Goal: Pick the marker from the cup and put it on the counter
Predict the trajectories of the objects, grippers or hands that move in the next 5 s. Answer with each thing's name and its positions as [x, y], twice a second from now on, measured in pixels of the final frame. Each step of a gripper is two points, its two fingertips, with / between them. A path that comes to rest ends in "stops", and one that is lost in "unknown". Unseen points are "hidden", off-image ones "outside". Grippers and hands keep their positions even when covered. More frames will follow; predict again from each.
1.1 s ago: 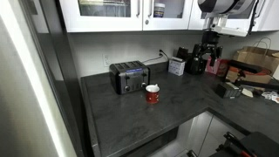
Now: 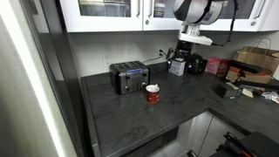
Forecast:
orange and white marker: [152, 94] [152, 94] [152, 94] [152, 94] [152, 94] [152, 94] [151, 94] [151, 94] [150, 90] [150, 87] [151, 84]
gripper: [185, 71]/[170, 68] [171, 79]/[158, 76] [164, 82]/[151, 79] [160, 84]/[149, 82] [156, 88]/[149, 86] [154, 90]/[148, 89] [153, 92]/[147, 90] [150, 91]/[148, 90] [150, 87]/[147, 86] [149, 85]/[147, 84] [150, 79]/[148, 78]

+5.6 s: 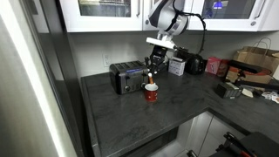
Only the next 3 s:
orange and white marker: [151, 81] [153, 90] [157, 96] [159, 100] [160, 104] [160, 111] [160, 114]
gripper: [152, 77]/[149, 76] [154, 86]/[151, 86] [160, 94]/[157, 93] [162, 98]/[160, 97] [166, 103]/[166, 102] [164, 105]/[164, 104] [163, 100]/[163, 100]

